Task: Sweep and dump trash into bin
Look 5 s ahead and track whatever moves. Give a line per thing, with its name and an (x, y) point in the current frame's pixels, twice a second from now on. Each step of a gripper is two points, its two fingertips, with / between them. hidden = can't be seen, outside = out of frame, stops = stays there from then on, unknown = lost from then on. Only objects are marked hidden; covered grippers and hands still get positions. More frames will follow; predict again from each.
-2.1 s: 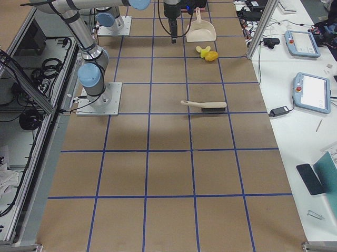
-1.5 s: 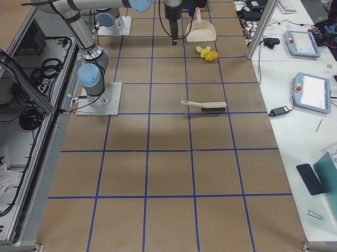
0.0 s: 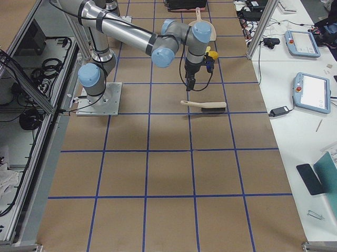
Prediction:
beige hand brush with black bristles: (206, 106) (206, 106) (206, 106) (206, 106) (206, 106) (206, 106) (206, 106) (206, 106) (206, 103) (207, 97) (207, 85)
robot's left gripper: outside outside/(187, 2) (202, 7)/(191, 8) (203, 10)/(193, 11) (203, 13)/(194, 14) (202, 15)/(194, 16) (200, 17)/(196, 17) stops
robot's right gripper: (188, 81)/(189, 93) (189, 91)/(190, 104) (188, 98)/(189, 110) (188, 101)/(189, 111) (188, 103)/(189, 111) (190, 103)/(191, 111) (191, 103)/(192, 110) (191, 104)/(191, 109) (189, 103)/(189, 107) (191, 99)/(191, 102) (192, 86)/(193, 89)

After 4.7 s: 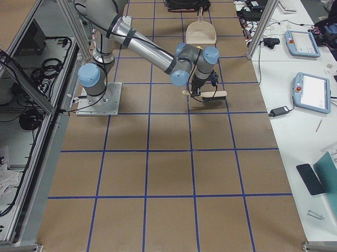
beige hand brush with black bristles: (207, 95) (207, 80) (207, 71) (205, 65) (203, 60) (202, 56) (202, 51) (201, 46) (200, 41) (199, 36) (198, 32)
orange potato-shaped lump: hidden (212, 56) (212, 56) (212, 55) (212, 55) (213, 52) (215, 49) (215, 46) (215, 43) (215, 39) (215, 39)
pale yellow curved scrap: (203, 49) hidden hidden hidden (203, 50) hidden hidden hidden hidden (198, 31) (197, 32)
robot's right gripper: (192, 94)/(192, 98) (193, 80)/(193, 83) (193, 67)/(193, 70) (191, 61)/(191, 64) (189, 58)/(189, 61) (188, 54)/(187, 56) (189, 49)/(188, 51) (188, 42)/(187, 45) (186, 37)/(186, 40) (185, 32)/(184, 35) (182, 26)/(181, 29)

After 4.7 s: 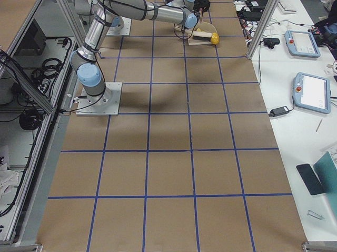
beige hand brush with black bristles: (198, 35) (198, 31) (199, 28) (202, 33) (205, 38) (208, 41) (209, 43) (211, 44) (210, 43) (207, 40) (204, 38)
robot's right gripper: (184, 30)/(183, 33) (182, 23)/(181, 26) (184, 23)/(183, 26) (188, 28)/(187, 30) (191, 35)/(191, 37) (195, 41)/(195, 44) (199, 43)/(199, 46) (199, 44)/(199, 47) (197, 41)/(196, 44) (192, 38)/(192, 41) (191, 35)/(190, 38)

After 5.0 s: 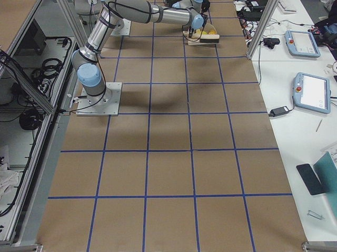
beige hand brush with black bristles: (204, 37) (206, 46) (208, 55) (210, 64) (207, 79) (205, 95) (204, 103) stops
beige dustpan: (203, 32) (203, 30) (204, 28) (205, 26) (203, 16) (202, 7) (201, 2) hidden hidden hidden hidden
orange potato-shaped lump: (212, 33) (213, 32) (215, 31) (216, 30) (214, 19) (212, 8) (211, 2) hidden hidden hidden hidden
yellow sponge piece: (203, 33) hidden hidden hidden hidden hidden (201, 2) hidden hidden hidden hidden
pale yellow curved scrap: (198, 32) hidden hidden hidden hidden hidden (192, 2) hidden hidden hidden hidden
robot's left gripper: (201, 17)/(197, 18) (201, 17)/(197, 18) (201, 17)/(198, 18) (201, 15)/(197, 15) (200, 7)/(196, 7) outside outside outside outside outside outside
robot's right gripper: (191, 35)/(190, 38) (196, 38)/(196, 41) (199, 44)/(198, 47) (195, 60)/(195, 63) (191, 80)/(192, 83) (188, 97)/(188, 101) (190, 103)/(190, 106) stops

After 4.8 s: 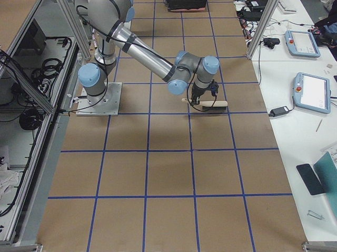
beige dustpan: hidden hidden hidden hidden hidden hidden hidden hidden (202, 14) (202, 18) (202, 25)
robot's left gripper: outside outside outside outside outside outside outside outside outside (204, 6)/(200, 6) (205, 14)/(201, 14)
robot's right gripper: (192, 102)/(192, 106) (192, 101)/(192, 107) (196, 95)/(197, 107) (205, 83)/(206, 95) (201, 64)/(203, 76) (196, 51)/(198, 62) (191, 37)/(194, 47) (188, 32)/(191, 42) (185, 30)/(188, 40) (183, 30)/(186, 40) (181, 30)/(184, 41)

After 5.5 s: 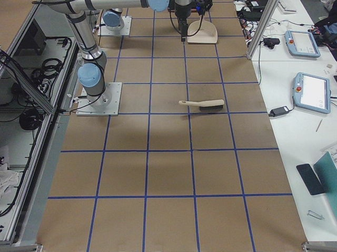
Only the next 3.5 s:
robot's left gripper: (204, 16)/(200, 16) (203, 16)/(199, 16) (208, 9)/(200, 9) outside outside outside outside outside

